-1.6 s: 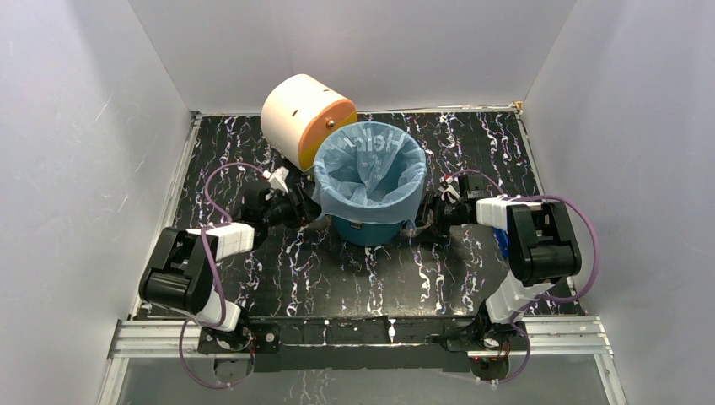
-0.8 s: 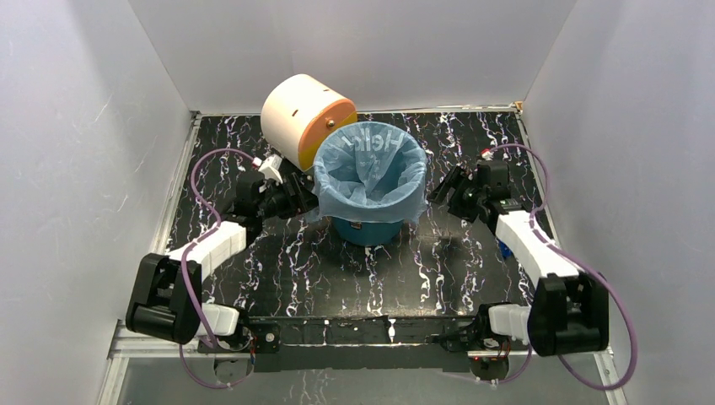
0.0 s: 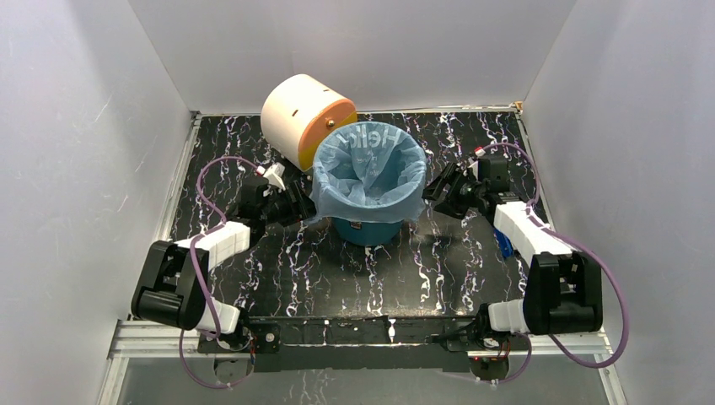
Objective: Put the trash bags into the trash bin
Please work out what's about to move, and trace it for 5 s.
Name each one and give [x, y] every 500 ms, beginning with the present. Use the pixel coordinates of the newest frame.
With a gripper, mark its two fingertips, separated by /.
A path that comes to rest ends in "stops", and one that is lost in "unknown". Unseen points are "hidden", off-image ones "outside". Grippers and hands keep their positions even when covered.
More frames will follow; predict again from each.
teal trash bin: [369, 185] [367, 185] [366, 185] [366, 185] [361, 193] [359, 206] [361, 213] stops
light blue trash bag: [369, 175] [367, 175] [365, 175] [365, 175] [361, 184] [359, 198] [361, 206] stops
robot's left gripper: [308, 214]/[321, 208] [310, 213]/[323, 207] [303, 210]/[319, 205] [304, 204]/[321, 199] [298, 218]/[317, 213] [302, 230]/[317, 224] stops
robot's right gripper: [419, 195]/[434, 207] [408, 212]/[418, 223] [432, 194]/[448, 207] [423, 171]/[436, 184] [392, 200]/[405, 209] [392, 212]/[405, 219] [413, 200]/[433, 207] [416, 153]/[437, 156] [347, 188]/[366, 175] [342, 222]/[361, 203] [351, 242]/[368, 224]

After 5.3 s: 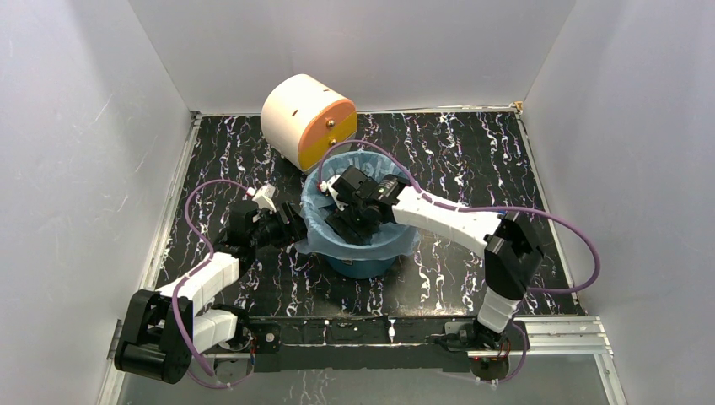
robot's right gripper: [351, 245]/[369, 226] [347, 237]/[368, 217] [346, 242]/[364, 226] [346, 256]/[364, 242] [352, 256]/[372, 240] [347, 251]/[365, 237] [353, 269]/[370, 255] [354, 270]/[372, 255] [354, 270]/[372, 255] [348, 257]/[368, 241] [339, 246]/[361, 230]

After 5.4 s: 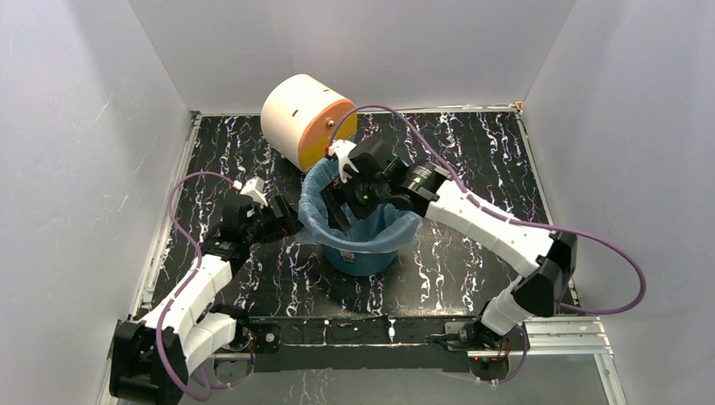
robot's left gripper: [284, 227]/[306, 219] [254, 192]/[284, 185] [332, 157]/[359, 171] [360, 199]/[384, 221] [360, 223]/[379, 246] [359, 239]/[375, 261] [353, 249]/[368, 271] [352, 249]/[368, 272] [351, 248]/[366, 272] [346, 247]/[362, 271] [345, 242]/[362, 267]
robot's right gripper: [330, 223]/[353, 205] [383, 157]/[417, 150] [434, 194]/[457, 208] [419, 209]/[437, 223] [415, 212]/[432, 228] [419, 212]/[437, 227] [416, 215]/[433, 230] [412, 224]/[429, 241] [412, 215]/[428, 231] [407, 229]/[422, 247] [407, 228]/[422, 246]

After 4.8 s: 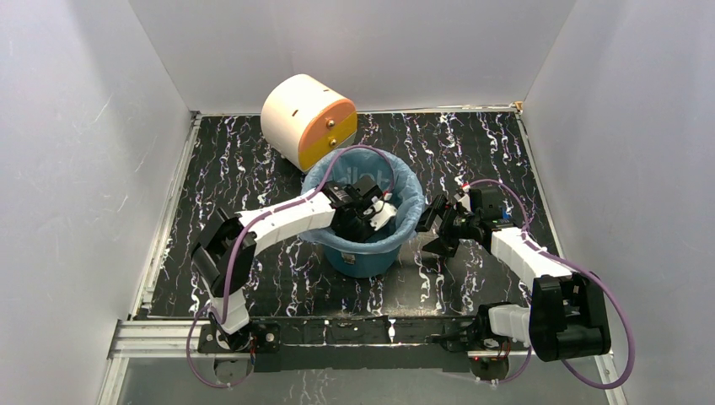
robot's left gripper: [346, 242]/[362, 267] [348, 236]/[366, 261] [350, 233]/[367, 259] [340, 254]/[357, 278] [338, 259]/[355, 282] [339, 256]/[356, 280] [343, 251]/[360, 275] [353, 221]/[372, 248] [324, 166]/[357, 187] [240, 177]/[273, 165] [277, 230]/[302, 217]

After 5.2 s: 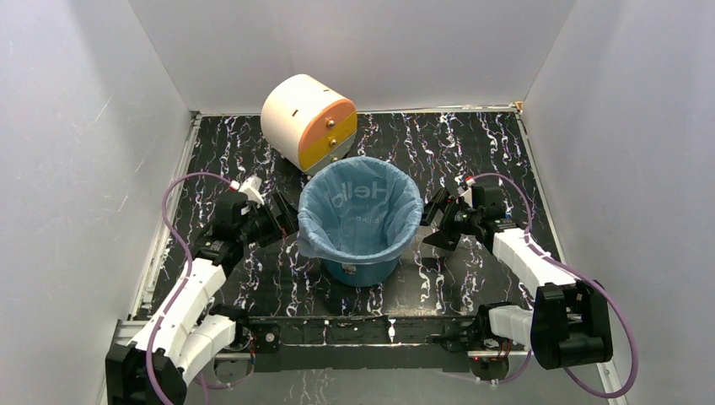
robot's left gripper: [287, 231]/[309, 220] [287, 244]/[310, 233] [291, 244]/[311, 235] [298, 232]/[314, 224] [289, 234]/[310, 225] [288, 239]/[309, 229] [289, 239]/[310, 229] [289, 238]/[310, 228] [299, 237]/[315, 230] [300, 238]/[315, 231] [285, 237]/[307, 227]
robot's right gripper: [408, 221]/[423, 238] [407, 223]/[422, 241] [405, 223]/[418, 240] [407, 227]/[421, 242] [416, 220]/[433, 236] [407, 232]/[419, 245] [409, 246]/[423, 260] [407, 231]/[420, 245] [403, 251]/[414, 264] [410, 233]/[427, 249] [420, 223]/[439, 239]

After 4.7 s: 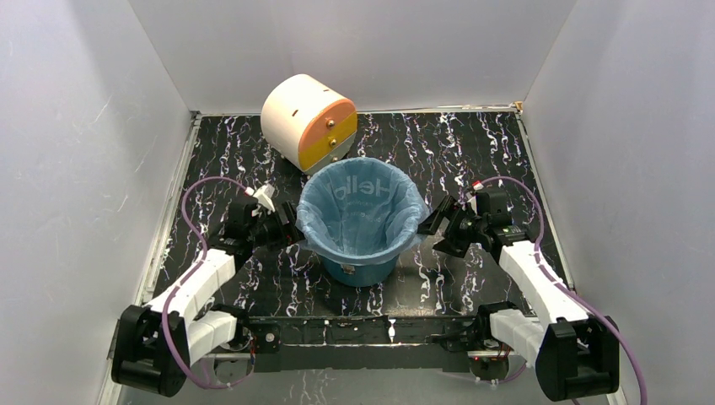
robot's left gripper: [295, 240]/[314, 231] [271, 234]/[296, 222] [267, 227]/[293, 216] [261, 221]/[288, 210] [260, 219]/[287, 208] [261, 219]/[289, 208] [263, 219]/[290, 209] [265, 220]/[292, 210] [267, 221]/[294, 212] [261, 218]/[289, 208] [277, 210]/[302, 204]
robot's right gripper: [416, 229]/[434, 245] [424, 218]/[443, 234] [421, 217]/[440, 232] [427, 205]/[444, 219] [423, 207]/[441, 222] [412, 235]/[430, 249] [429, 226]/[449, 243] [426, 226]/[444, 238] [414, 230]/[424, 239] [430, 203]/[450, 214] [416, 208]/[429, 214]

